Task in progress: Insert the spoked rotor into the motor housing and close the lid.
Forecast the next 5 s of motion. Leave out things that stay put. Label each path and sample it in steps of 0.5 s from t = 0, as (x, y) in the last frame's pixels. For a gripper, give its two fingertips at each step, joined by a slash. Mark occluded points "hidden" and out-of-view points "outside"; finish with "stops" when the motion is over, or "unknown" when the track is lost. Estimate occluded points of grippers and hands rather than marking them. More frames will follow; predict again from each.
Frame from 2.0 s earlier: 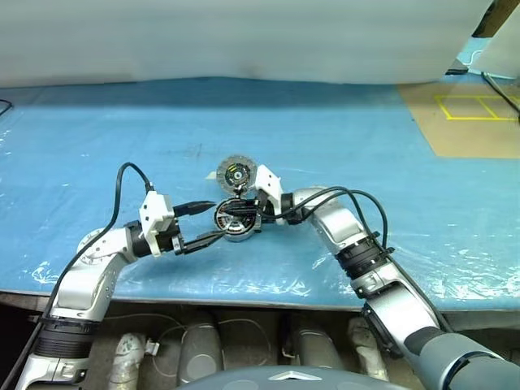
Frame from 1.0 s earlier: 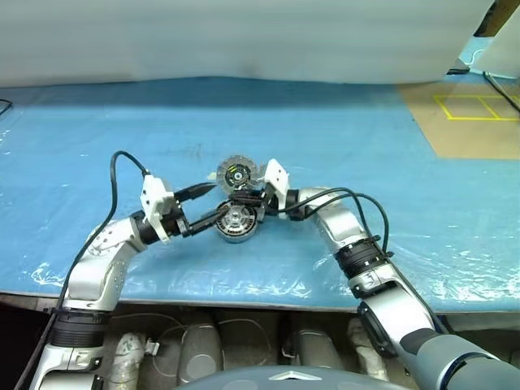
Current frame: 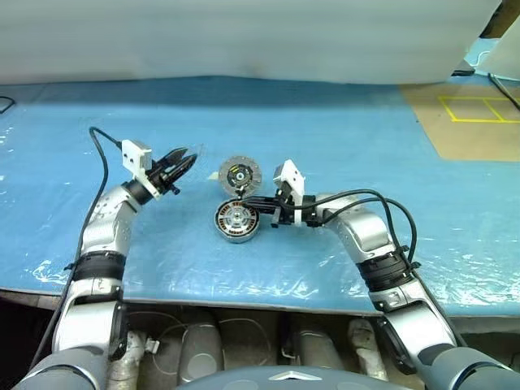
round metal motor housing: (237, 221) (240, 220) (247, 219) (249, 220) (249, 220) (244, 220) (240, 221) (236, 221) (233, 220) (231, 219) (228, 217)
round silver motor lid: (240, 175) (244, 175) (254, 180) (255, 216) (255, 217) (250, 216) (247, 217) (243, 217) (239, 216) (232, 215) (228, 213)
spoked metal rotor: (236, 217) (240, 217) (247, 216) hidden hidden hidden hidden hidden hidden hidden hidden
left gripper: (188, 149)/(197, 155) (233, 158)/(236, 162) (248, 166)/(249, 169) (267, 214)/(266, 218) (265, 207)/(264, 211) (257, 188)/(257, 192) (236, 211)/(236, 214) (215, 233)/(216, 236) (206, 239)/(207, 241) (203, 237)/(203, 239) (201, 236)/(201, 238)
right gripper: (240, 203)/(242, 200) (245, 212)/(246, 209) (279, 233)/(281, 230) (285, 232)/(287, 230) (286, 224)/(287, 221) (278, 216)/(280, 209) (260, 224)/(262, 206) (243, 232)/(245, 202) (233, 229)/(235, 201) (225, 226)/(229, 199) (219, 223)/(226, 197)

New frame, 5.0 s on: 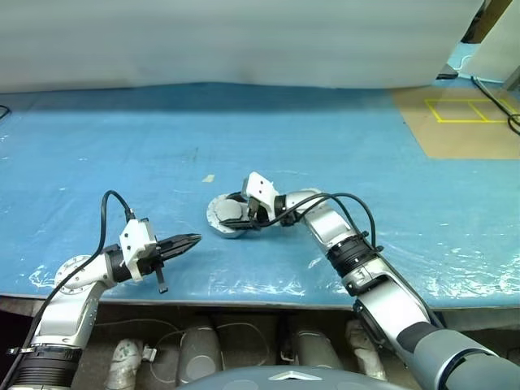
round metal motor housing: (228, 217) (230, 217) (231, 219) (233, 219) (237, 219) stops
round silver motor lid: (228, 213) (230, 213) (232, 214) (233, 215) (237, 215) (235, 214) (234, 213) (235, 214) (235, 216) stops
left gripper: (201, 236)/(201, 238) (203, 213)/(204, 216) (212, 211)/(213, 214) (218, 215)/(218, 218) (223, 214)/(224, 217) (220, 211)/(221, 215) (218, 209)/(219, 212) (217, 209)/(217, 212) (216, 208)/(217, 211) (218, 219)/(218, 222) (218, 224)/(219, 227)
right gripper: (219, 223)/(226, 197) (222, 224)/(228, 198) (223, 225)/(229, 198) (224, 225)/(230, 199) (228, 223)/(235, 198) (232, 210)/(243, 187) (236, 197)/(250, 176) (245, 203)/(253, 203) (241, 217)/(246, 222) (244, 222)/(248, 225) (242, 223)/(247, 227)

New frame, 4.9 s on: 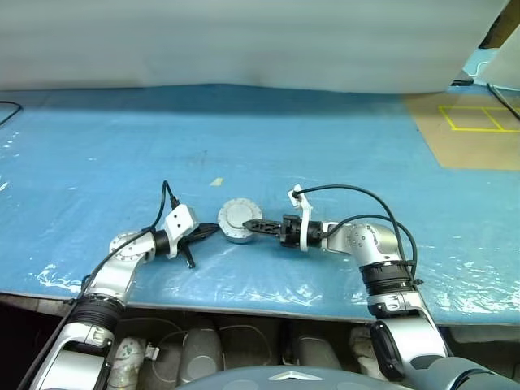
round metal motor housing: (240, 222) (235, 220) (231, 219) (228, 219) (229, 218) (235, 210) (237, 194) (235, 171) (232, 156) (231, 157) (230, 161)
round silver motor lid: (240, 217) (235, 216) (231, 214) (227, 216) (227, 214) (234, 205) (237, 187) (235, 165) (231, 151) (230, 152) (229, 157)
left gripper: (220, 225)/(221, 228) (212, 218)/(212, 221) (203, 211)/(204, 214) (216, 202)/(217, 206) (220, 194)/(221, 197) (210, 173)/(210, 175) (190, 160)/(190, 163) (192, 160)/(194, 168) (205, 157)/(212, 172) (218, 153)/(222, 171) (231, 148)/(229, 168)
right gripper: (242, 223)/(247, 227) (243, 221)/(247, 226) (245, 219)/(248, 225) (242, 218)/(246, 223) (244, 214)/(248, 220) (251, 204)/(254, 214) (254, 188)/(257, 198) (255, 167)/(256, 178) (252, 153)/(254, 166) (250, 154)/(253, 166) (249, 158)/(251, 170)

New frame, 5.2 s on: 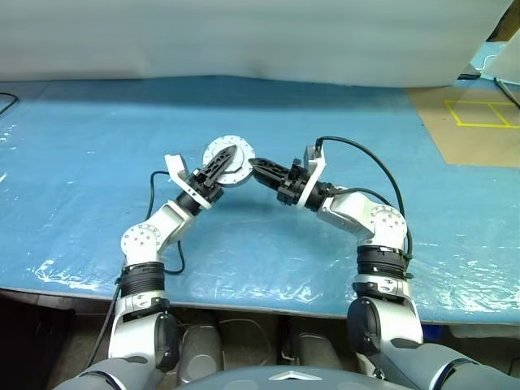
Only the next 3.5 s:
round metal motor housing: (229, 163) (225, 156) (221, 147) (169, 148) (139, 164) (137, 170) stops
round silver motor lid: (228, 159) (225, 152) (221, 144) (168, 145) (138, 160) (136, 166) stops
left gripper: (236, 145)/(232, 167) (232, 139)/(229, 158) (228, 130)/(225, 150) (175, 134)/(173, 152) (137, 151)/(136, 166) (112, 160)/(112, 170) (165, 150)/(179, 157) (226, 155)/(247, 165)
right gripper: (248, 160)/(251, 171) (249, 156)/(252, 170) (251, 151)/(253, 169) (253, 165)/(259, 173) (249, 174)/(252, 178) (241, 182)/(244, 185) (257, 174)/(269, 171) (280, 173)/(299, 165)

